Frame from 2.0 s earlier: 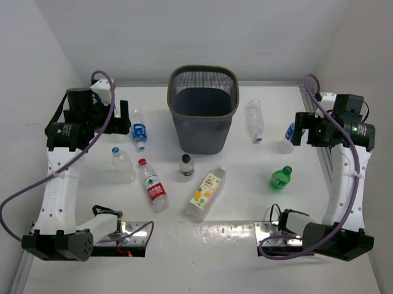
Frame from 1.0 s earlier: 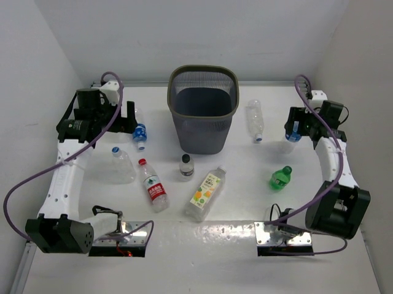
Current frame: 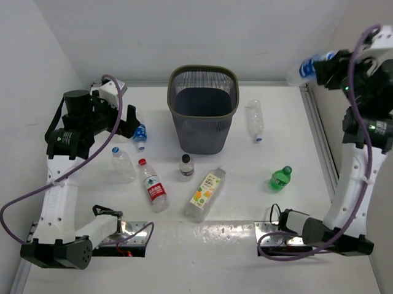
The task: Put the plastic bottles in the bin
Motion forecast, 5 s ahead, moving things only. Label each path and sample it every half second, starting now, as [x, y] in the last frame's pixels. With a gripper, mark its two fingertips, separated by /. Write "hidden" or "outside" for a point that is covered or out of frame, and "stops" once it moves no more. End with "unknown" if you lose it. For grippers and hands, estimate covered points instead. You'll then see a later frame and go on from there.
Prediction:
blue-label water bottle: [311, 68] [218, 70] [210, 101] [208, 119] [207, 126] [207, 127] [207, 127] hidden [207, 127] stops
large juice bottle with fruit label: [206, 194] [206, 194] [206, 194] [206, 194] [206, 194] [205, 193] [212, 179] [235, 124] [186, 45] [193, 70] [193, 94]
robot's left gripper: [119, 113]/[140, 123] [160, 131]/[173, 148] [176, 159]/[185, 178] [202, 169]/[210, 188] [208, 171]/[222, 188] [208, 175]/[222, 191] [211, 178]/[222, 191] [239, 100]/[254, 121] [168, 14]/[195, 19] [182, 61]/[201, 64] [175, 60]/[197, 65]
robot's right gripper: [316, 63]/[327, 62] [229, 53]/[238, 51] [211, 81]/[234, 74] [271, 80]/[298, 80] [277, 98]/[301, 103] [276, 102]/[299, 107] [278, 105]/[300, 110] [280, 101]/[302, 106] [277, 105]/[299, 110] [280, 130]/[304, 129] [275, 161]/[299, 158]

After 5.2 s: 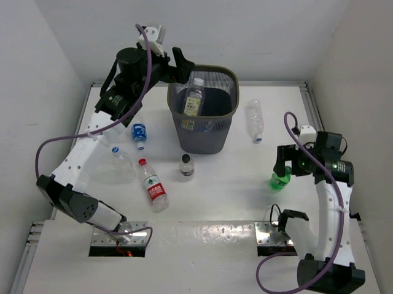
large juice bottle with fruit label: [193, 104] [193, 104] [193, 104] [193, 104] [193, 104] [198, 108] [206, 113] stops
green soda bottle: [281, 178] [281, 178] [281, 157] [263, 93] [230, 80] [211, 109] [213, 119] stops
clear bottle with blue cap: [123, 165] [123, 165] [123, 165] [123, 165] [123, 165] [123, 165] [121, 151] [111, 71] [168, 65] [186, 95] [189, 111]
robot's left gripper: [170, 58]/[193, 63] [156, 74]/[179, 80] [123, 94]/[148, 98] [106, 111]/[130, 120] [105, 128]/[128, 140] [109, 149]/[130, 160] [114, 158]/[125, 164] [86, 53]/[105, 63] [156, 51]/[168, 59] [174, 70]/[193, 84] [160, 68]/[182, 83]
robot's right gripper: [275, 168]/[298, 165] [273, 173]/[294, 170] [279, 164]/[286, 162] [280, 74]/[288, 71] [226, 69]/[233, 67] [214, 87]/[235, 78] [223, 89]/[245, 78] [265, 114]/[288, 113] [262, 124]/[284, 123] [256, 123]/[276, 121] [246, 120]/[265, 117]

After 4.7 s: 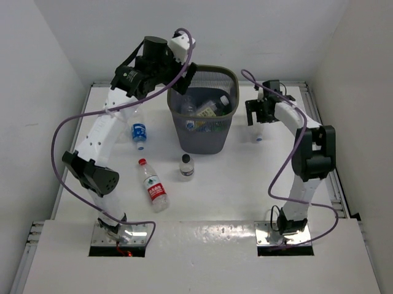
clear ribbed bottle: [255, 121] [255, 121] [261, 116] [270, 63] [226, 53] [212, 82] [200, 112] stops
clear bottle with blue cap: [119, 124] [119, 124] [119, 124] [119, 124] [119, 124] [119, 124] [119, 124] [119, 124] [119, 115] [120, 39] [170, 60]
robot's left gripper: [170, 68]/[190, 82] [146, 76]/[169, 89] [124, 86]/[149, 95] [99, 85]/[126, 86] [92, 99]/[116, 95] [85, 106]/[106, 101] [90, 115]/[111, 112] [108, 115]/[127, 115] [109, 109]/[121, 109] [114, 26]/[130, 39] [171, 59]/[182, 65]
robot's right gripper: [250, 124]/[269, 121] [248, 122]/[265, 119] [254, 118]/[260, 117] [272, 44]/[286, 42] [207, 64]/[217, 59] [205, 81]/[227, 70] [205, 78]/[229, 67] [244, 74]/[269, 68] [251, 83]/[274, 79] [262, 94]/[285, 91] [276, 95]/[299, 96]

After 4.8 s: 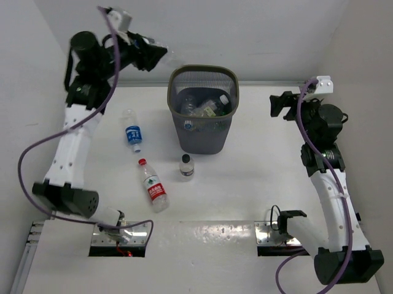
clear bottle with blue cap: [163, 53] [182, 74] [202, 96] [208, 103] [208, 103] [208, 103] [208, 103] [208, 103] [206, 107] stops
blue-label water bottle: [132, 130] [132, 130] [132, 130] [132, 130] [131, 131] [119, 68] [167, 39] [217, 62] [219, 89] [221, 102] [223, 108]
robot's left gripper: [155, 40]/[166, 48] [179, 59]/[194, 68] [129, 43]/[153, 48] [122, 112]/[141, 107] [125, 130]/[142, 125] [116, 83]/[129, 80] outside/[173, 11] [220, 57]/[231, 65] [217, 86]/[227, 90] [213, 84]/[226, 91] [129, 34]/[152, 44]
robot's right gripper: [272, 95]/[296, 94] [274, 98]/[297, 98] [271, 103]/[294, 103] [269, 111]/[292, 111] [267, 115]/[290, 114] [268, 118]/[290, 117] [267, 117]/[289, 117] [266, 121]/[288, 120] [267, 121]/[289, 120] [266, 121]/[289, 120] [260, 119]/[279, 113]

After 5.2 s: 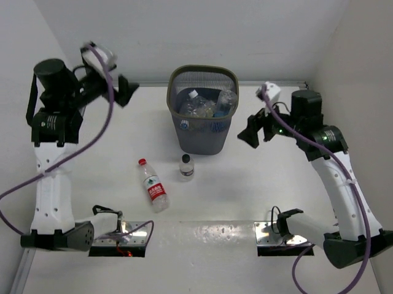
red-label water bottle: [154, 186] [154, 186] [154, 186] [155, 183] [158, 168] hidden [198, 53] [207, 67] [209, 86] stops
robot's left gripper: [119, 66]/[140, 84] [145, 170]/[138, 192] [167, 178]/[151, 195] [161, 196]/[144, 209] [173, 172]/[163, 186] [165, 70]/[177, 93] [203, 33]/[213, 48] [210, 48]/[218, 55] [206, 58]/[220, 67] [132, 7]/[158, 21] [131, 67]/[153, 73]
robot's right gripper: [239, 135]/[253, 121] [236, 161]/[247, 144] [240, 162]/[253, 147] [243, 161]/[256, 148] [245, 159]/[258, 146] [246, 150]/[260, 137] [248, 144]/[264, 134] [249, 150]/[264, 141] [250, 151]/[265, 142] [221, 167]/[227, 150] [187, 170]/[196, 149]

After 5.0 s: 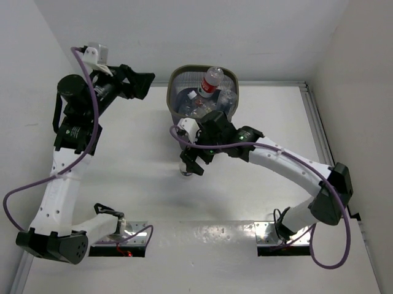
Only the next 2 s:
small bottle with black cap: [187, 167] [187, 167] [187, 157] [193, 64] [184, 88]
robot's left gripper: [131, 67]/[153, 73] [134, 75]/[155, 80] [129, 78]/[150, 84] [131, 83]/[152, 90] [128, 95]/[150, 101]
robot's right gripper: [187, 170]/[196, 149] [182, 173]/[192, 155] [179, 167]/[184, 156] [186, 67]/[199, 53] [181, 87]/[196, 74]

